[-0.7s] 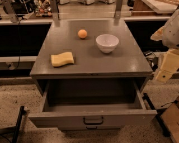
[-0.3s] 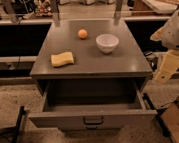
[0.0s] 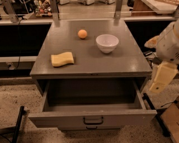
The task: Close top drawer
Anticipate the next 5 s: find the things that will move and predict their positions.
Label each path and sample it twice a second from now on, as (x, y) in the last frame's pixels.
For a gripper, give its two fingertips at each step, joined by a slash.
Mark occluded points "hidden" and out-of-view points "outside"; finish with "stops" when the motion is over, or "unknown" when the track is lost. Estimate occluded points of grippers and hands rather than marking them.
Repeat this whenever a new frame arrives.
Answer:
robot gripper with yellow fingers: (145, 45)/(152, 92) (135, 62)/(142, 109) (132, 76)/(135, 117) (129, 91)/(129, 118) (123, 106)/(123, 113) (123, 106)/(123, 110) (121, 110)/(121, 113) (118, 115)/(118, 118) (116, 118)/(116, 121) (113, 121)/(113, 123) (112, 122)/(112, 124)

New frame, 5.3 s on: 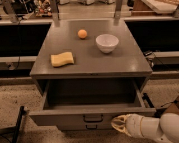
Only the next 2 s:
gray drawer with black handle: (92, 101) (92, 93) (92, 93) (92, 91) (91, 86)
robot gripper with yellow fingers: (111, 121)/(111, 123) (113, 113)/(113, 115) (112, 110)/(112, 112) (113, 105)/(113, 107) (113, 98)/(113, 100)

